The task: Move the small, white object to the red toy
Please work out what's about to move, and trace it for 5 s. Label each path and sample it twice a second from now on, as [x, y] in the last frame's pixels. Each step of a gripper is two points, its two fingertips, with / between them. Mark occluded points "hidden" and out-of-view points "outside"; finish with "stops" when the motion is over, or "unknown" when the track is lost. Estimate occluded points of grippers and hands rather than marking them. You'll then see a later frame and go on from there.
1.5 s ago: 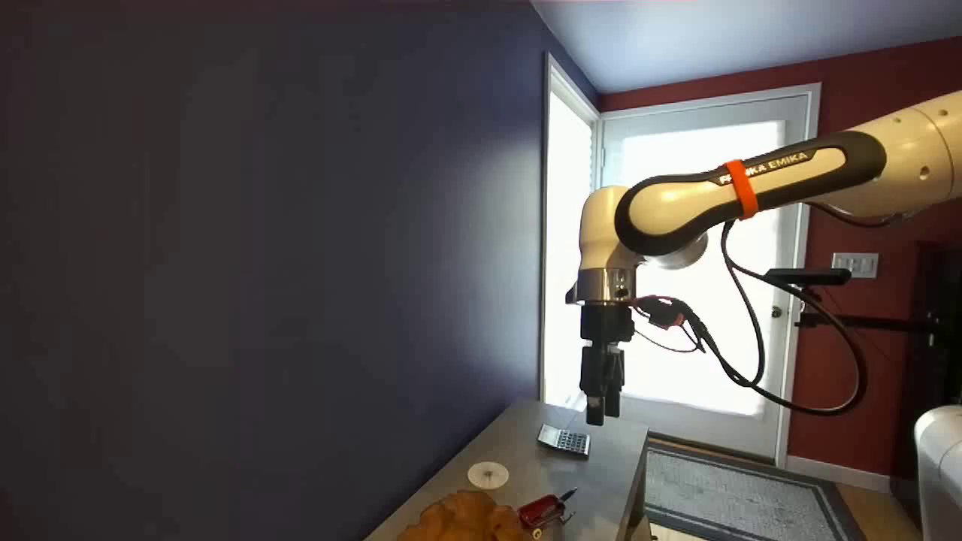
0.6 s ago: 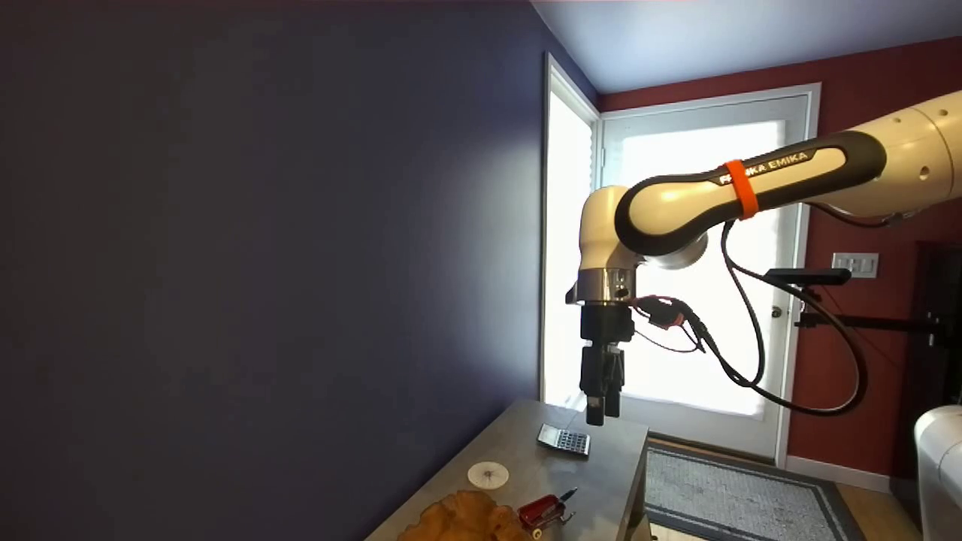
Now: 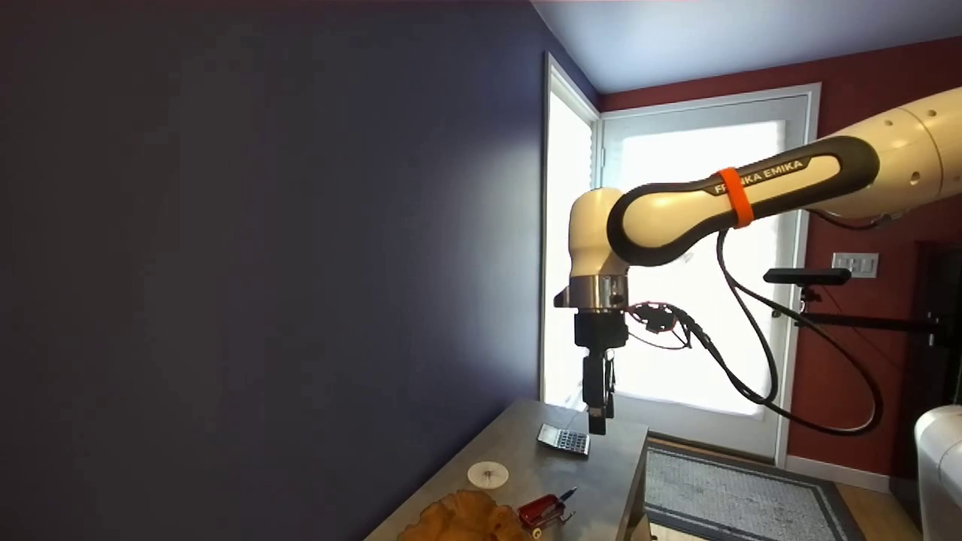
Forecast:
gripper: [605, 417]/[597, 432] [552, 426]/[558, 452] [494, 443]/[511, 471] [477, 457]/[498, 484] [472, 464]/[495, 490] [452, 497]/[485, 520] [438, 530]/outside outside outside outside outside

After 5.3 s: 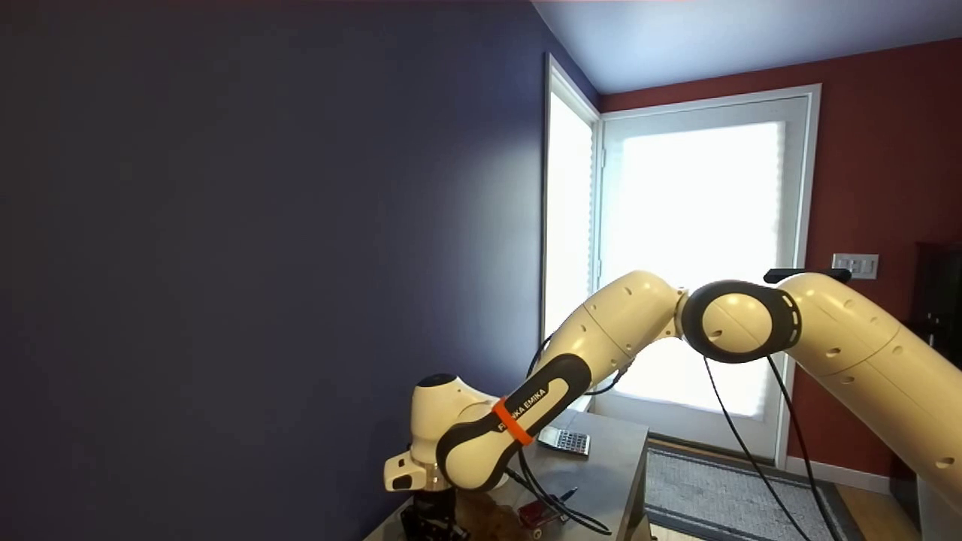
small white object: hidden hidden hidden [436, 531] [463, 508] [492, 485] [515, 465] [522, 455] [527, 466] [530, 481] [541, 493]
gripper: outside outside outside [437, 530]/[439, 532] [472, 482]/[473, 484] [511, 469]/[511, 471] [517, 469]/[518, 471] [524, 460]/[525, 462] [533, 466]/[532, 468] [535, 484]/[535, 486] [551, 494]/[552, 496]

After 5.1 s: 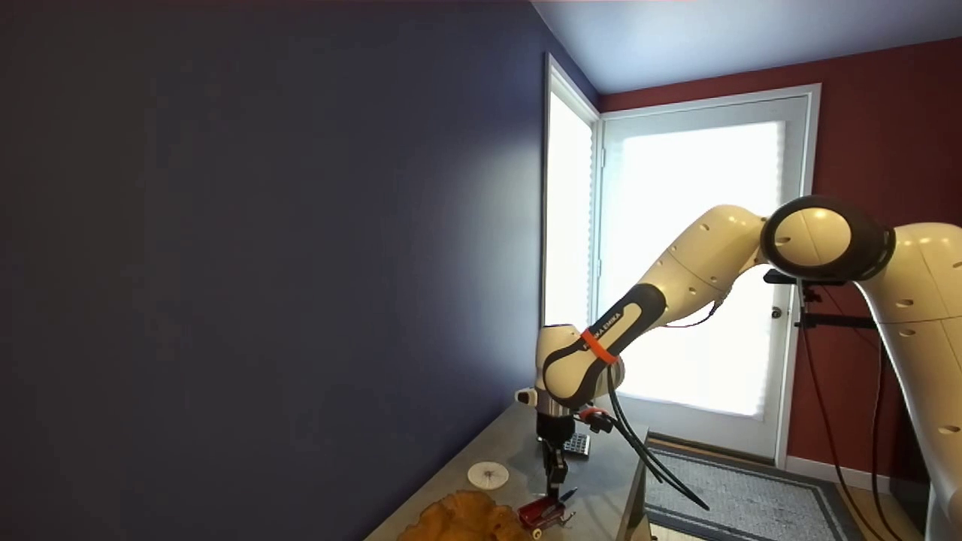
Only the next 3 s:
small white object: [543, 494] [541, 494] [535, 505] [534, 509] stops
gripper: [552, 494]/[553, 496] [552, 490]/[554, 492] [544, 500]/[545, 503] [540, 499]/[543, 504] [537, 490]/[546, 506] [531, 479]/[542, 500] [523, 453]/[520, 472]

